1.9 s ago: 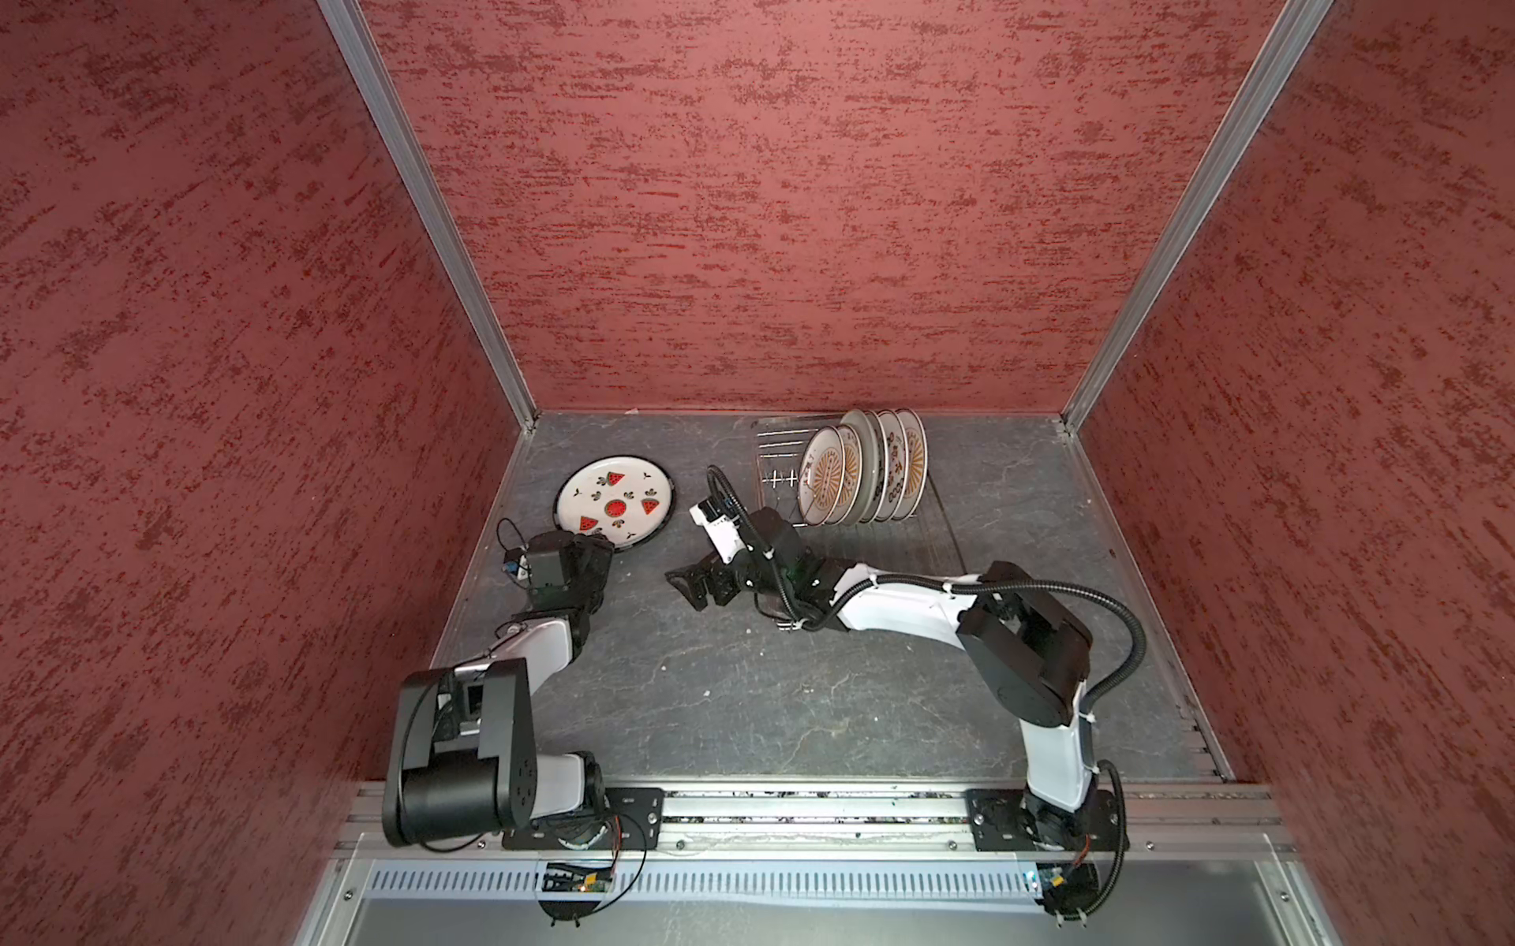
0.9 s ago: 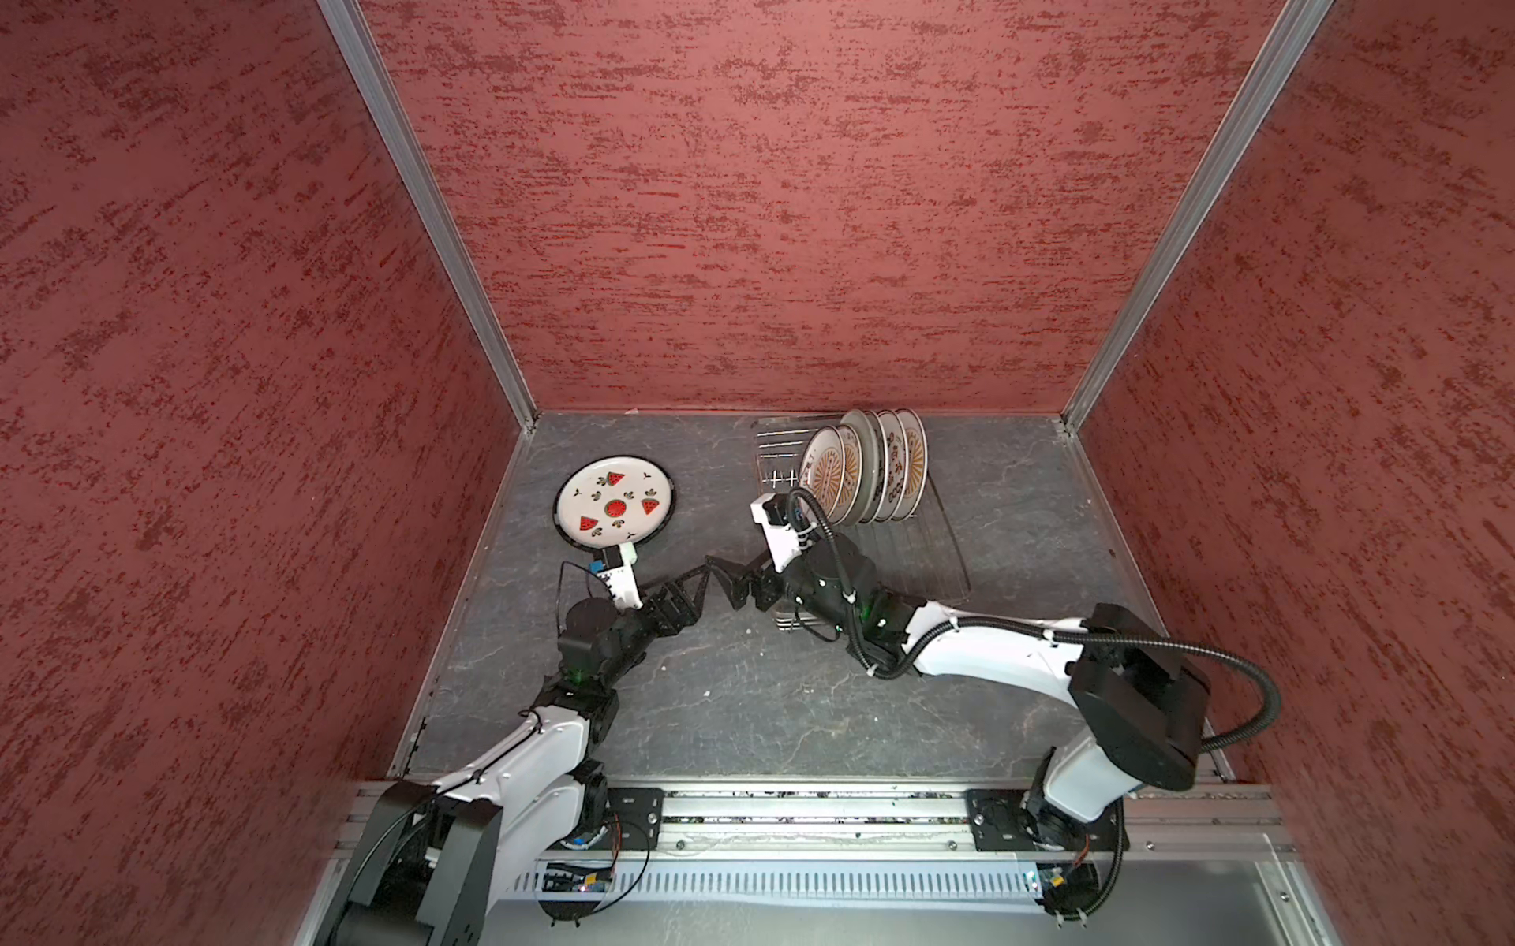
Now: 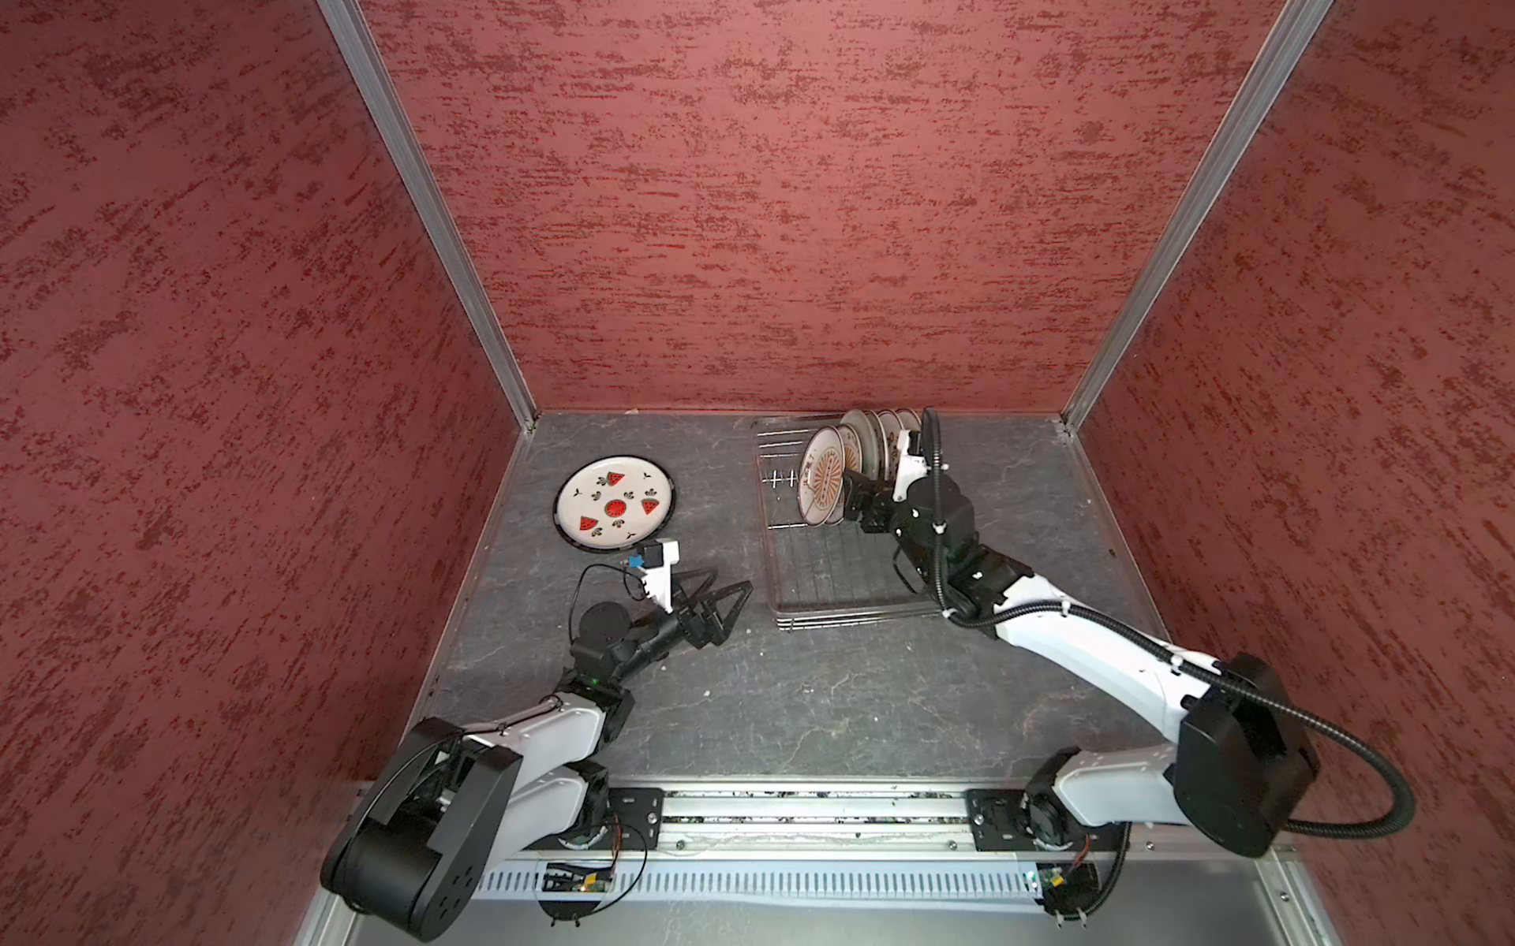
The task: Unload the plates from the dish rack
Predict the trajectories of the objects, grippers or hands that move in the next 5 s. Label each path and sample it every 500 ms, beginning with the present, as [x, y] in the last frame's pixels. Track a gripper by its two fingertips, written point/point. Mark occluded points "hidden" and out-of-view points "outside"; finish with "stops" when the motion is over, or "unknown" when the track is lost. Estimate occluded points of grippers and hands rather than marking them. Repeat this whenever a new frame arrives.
robot's right gripper: [845, 472]/[900, 473] [845, 468]/[882, 467] [857, 461]/[876, 461] [867, 461]/[881, 461] [870, 456]/[881, 456] [874, 455]/[880, 455] [865, 452]/[871, 451] [864, 449]/[869, 448] [878, 441]/[884, 440] [899, 441]/[905, 440] [937, 444]/[943, 444]

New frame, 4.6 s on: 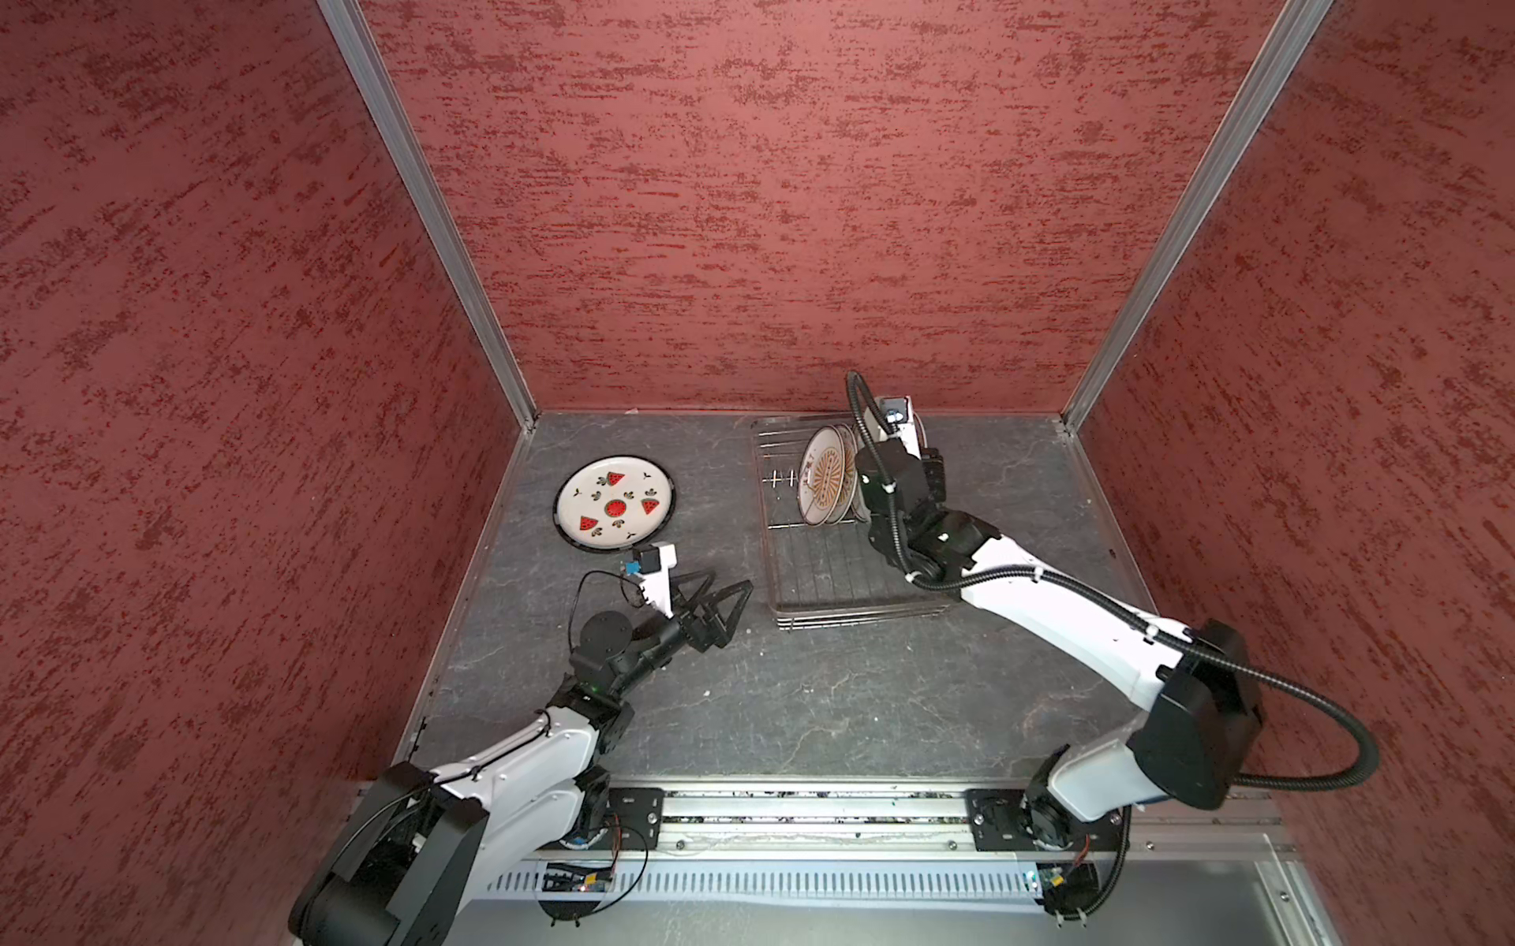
plain cream plate: [874, 464] [872, 477] [871, 490] [809, 525] [776, 542] [765, 548] [757, 553] [762, 570] [743, 561] [718, 541] [684, 523]
robot's left gripper: [715, 571]/[749, 584] [707, 575]/[742, 580] [708, 576]/[740, 582] [708, 576]/[733, 579] [709, 580]/[723, 576] [714, 580]/[717, 578] [715, 583]/[717, 582] [714, 595]/[716, 594] [701, 591]/[702, 589] [681, 576]/[682, 574] [651, 564]/[651, 561]
robot's right gripper: [907, 441]/[913, 440] [944, 447]/[950, 448] [916, 466]/[922, 466] [852, 504]/[856, 503] [807, 517]/[811, 516] [805, 516]/[809, 515] [800, 518]/[811, 515] [785, 519]/[809, 511] [790, 521]/[833, 507] [792, 533]/[835, 516] [769, 549]/[807, 526]

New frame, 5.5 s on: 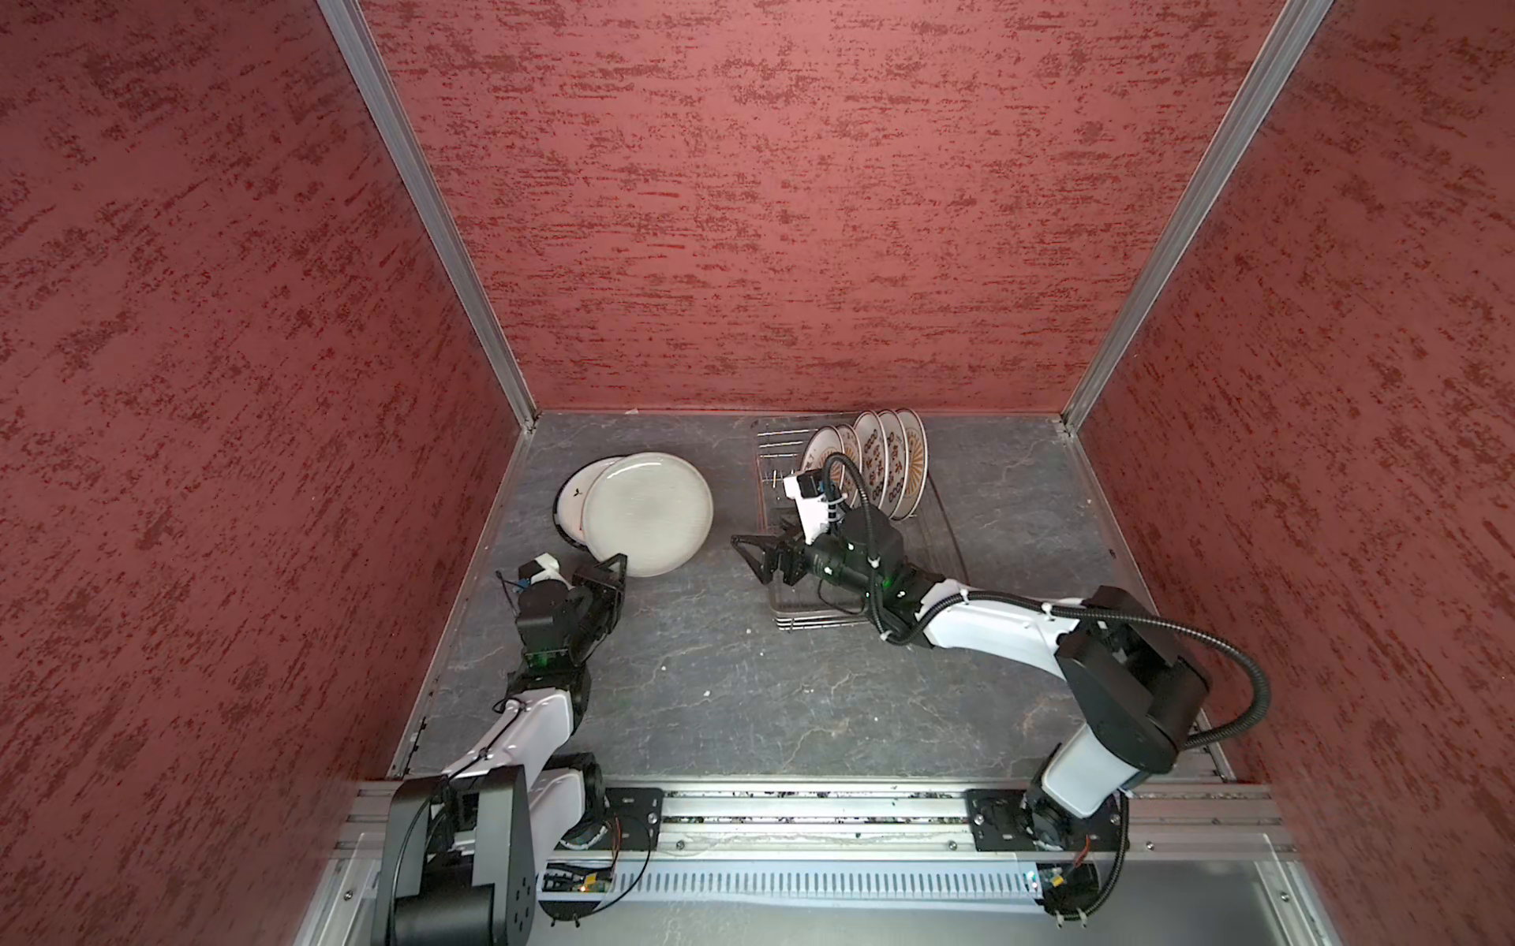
plain cream plate: [646, 513] [627, 518] [615, 511] stops
robot's left gripper: [622, 558]/[623, 555] [608, 563]/[608, 560] [597, 551]/[598, 548] [590, 549]/[591, 546] [589, 542]/[589, 538] [592, 536]/[593, 531] [589, 538]/[592, 528] [581, 543]/[586, 524] [574, 544]/[580, 518] [567, 551]/[582, 501] [616, 547]/[639, 516]
robot's right gripper: [731, 540]/[768, 515] [703, 553]/[737, 523] [685, 546]/[722, 517] [684, 549]/[722, 521] [685, 549]/[722, 521] [685, 549]/[723, 521] [685, 549]/[723, 521] [685, 549]/[723, 521] [685, 549]/[723, 521] [681, 556]/[718, 526] [692, 562]/[731, 527]

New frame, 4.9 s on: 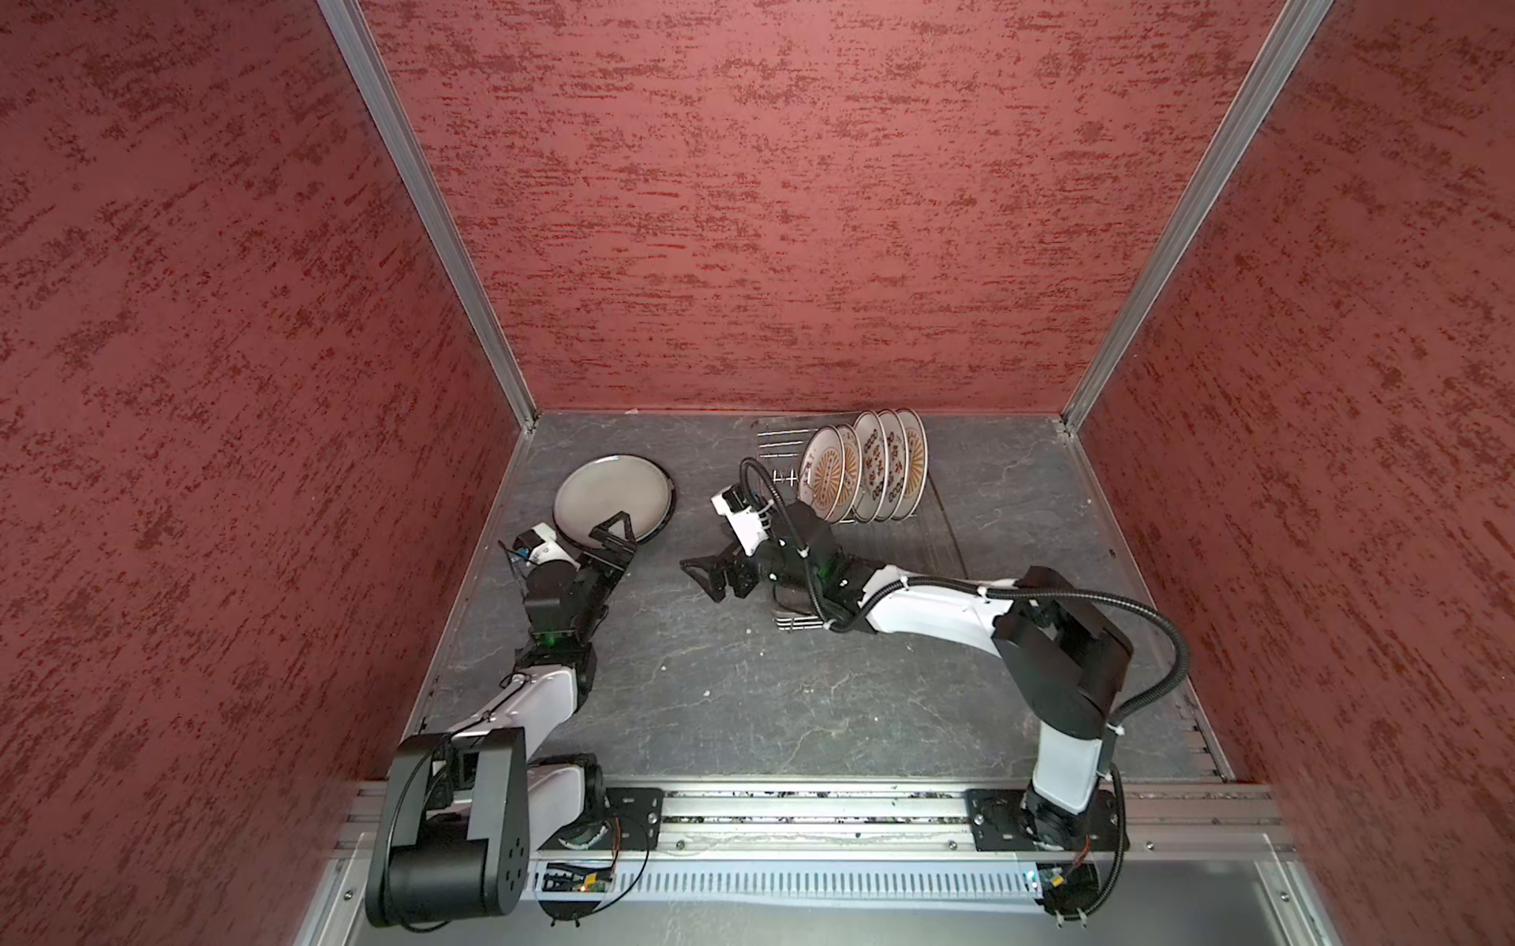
robot's left gripper: [604, 550]/[625, 514] [651, 564]/[681, 550] [679, 573]/[710, 586] [697, 582]/[727, 600] [718, 581]/[748, 598] [725, 583]/[754, 602] [722, 581]/[752, 600] [715, 577]/[747, 594] [709, 577]/[743, 590] stops
robot's right gripper: [684, 562]/[722, 528] [718, 542]/[761, 513] [774, 493]/[824, 472] [839, 465]/[883, 461] [857, 429]/[884, 429] [867, 436]/[888, 437] [870, 448]/[888, 448] [882, 445]/[891, 445] [883, 443]/[888, 443] [880, 438]/[885, 437] [897, 421]/[902, 421]

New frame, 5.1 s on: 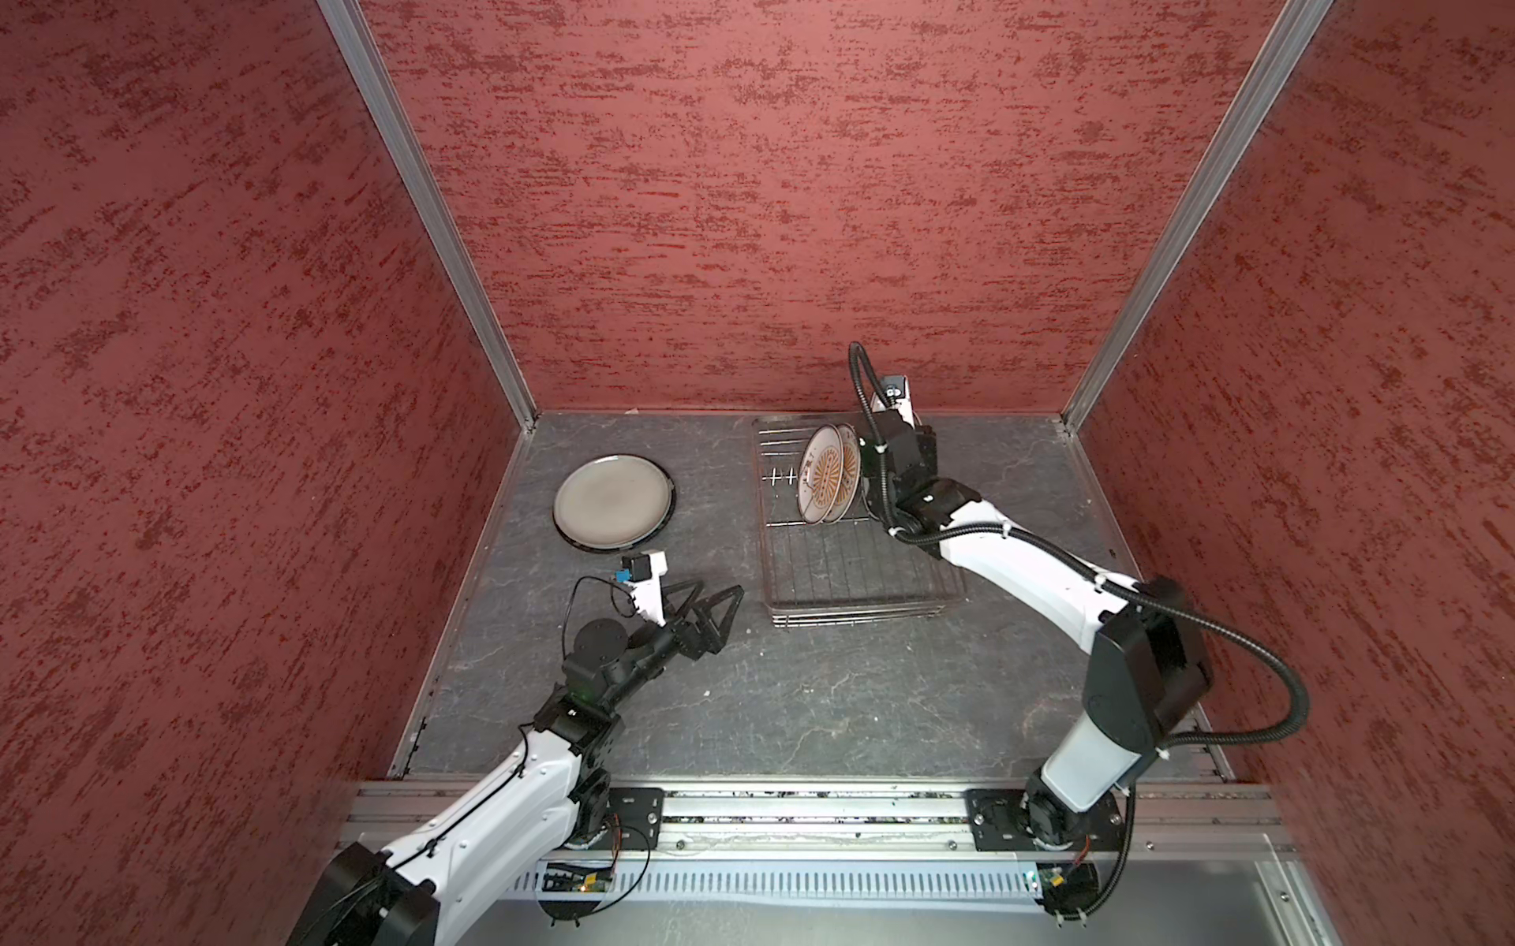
white plate with red characters: [883, 452] [904, 456] [881, 501] [808, 542] [774, 565] [761, 577] [757, 575] [753, 575] [737, 574] [698, 564] [683, 572]
robot's left gripper: [704, 581]/[741, 590] [703, 583]/[739, 593] [702, 580]/[737, 593] [704, 585]/[737, 602] [718, 593]/[735, 607] [722, 599]/[723, 601] [720, 599]/[721, 600] [716, 599]/[718, 600] [700, 599]/[701, 599] [659, 595]/[661, 594] [654, 614]/[655, 612]
robot's right gripper: [903, 424]/[907, 423] [932, 447]/[938, 447] [911, 494]/[916, 494] [836, 531]/[839, 530] [806, 548]/[808, 545] [800, 550]/[802, 547] [792, 555]/[798, 544] [779, 556]/[800, 524] [782, 554]/[806, 524] [772, 548]/[800, 518] [739, 548]/[772, 519]

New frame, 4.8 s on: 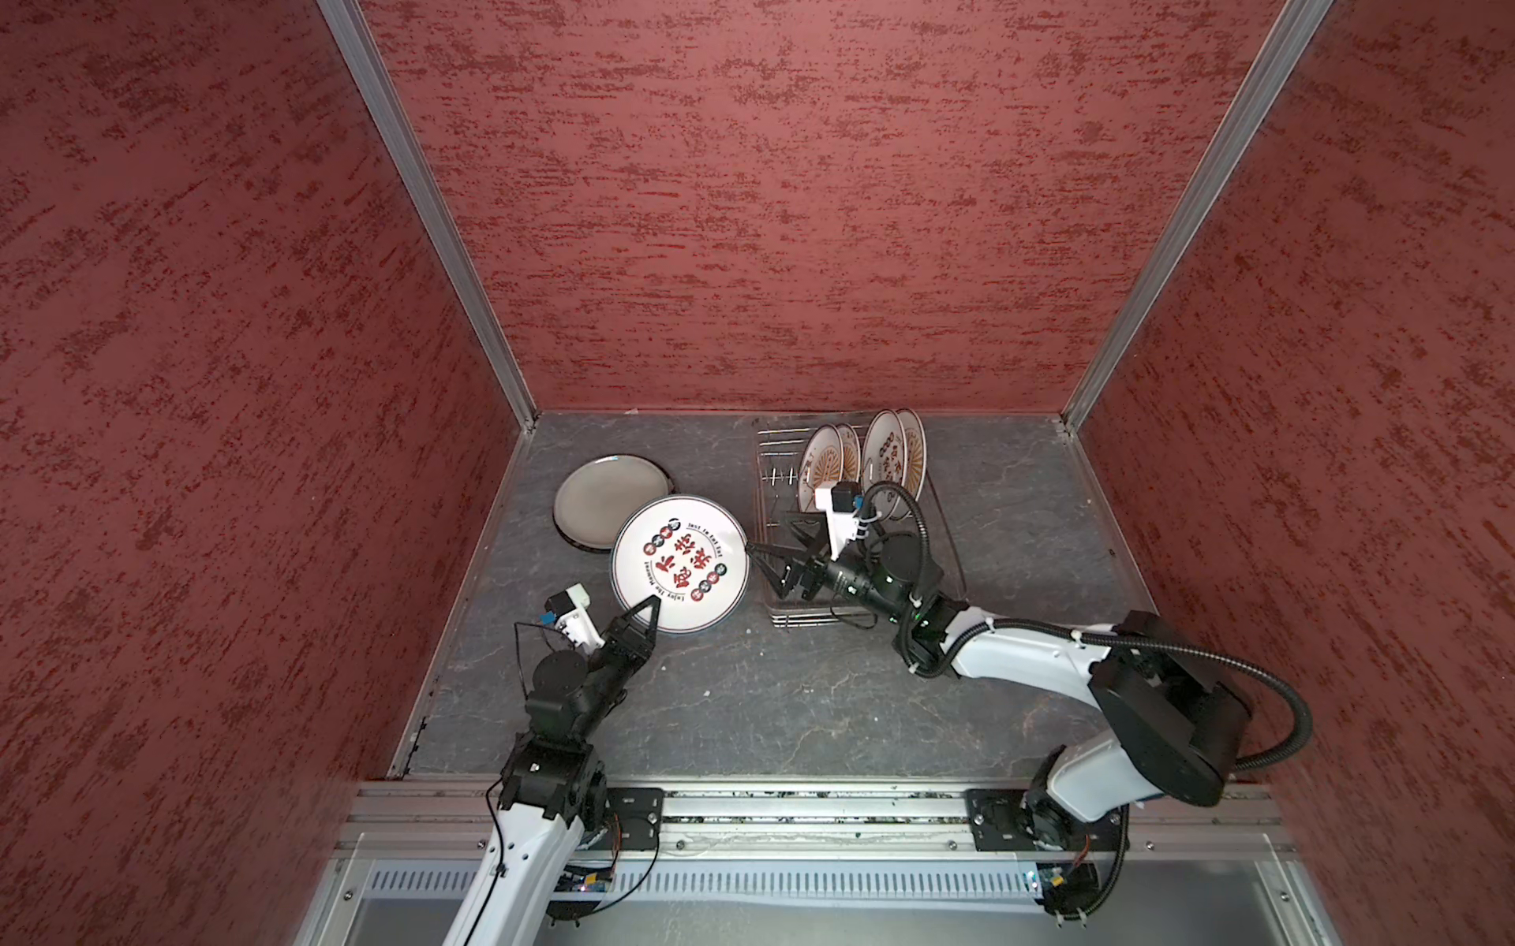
white plate with red characters: [682, 563] [684, 587] [690, 595] stops
robot's left gripper: [656, 601]/[657, 600] [657, 624]/[659, 622] [665, 622]/[667, 619] [673, 625]/[675, 622] [670, 617]/[673, 609] [665, 623]/[675, 598] [641, 632]/[660, 582] [646, 601]/[670, 573] [682, 595]/[713, 594] [694, 594]/[726, 595] [697, 594]/[729, 597]
robot's right gripper: [747, 547]/[778, 517] [735, 553]/[768, 524] [724, 551]/[759, 524] [723, 556]/[762, 531] [719, 555]/[759, 530] [720, 555]/[759, 530] [720, 555]/[760, 529] [758, 533]/[804, 516] [826, 488]/[875, 487] [877, 455]/[922, 462] [888, 448]/[918, 452]

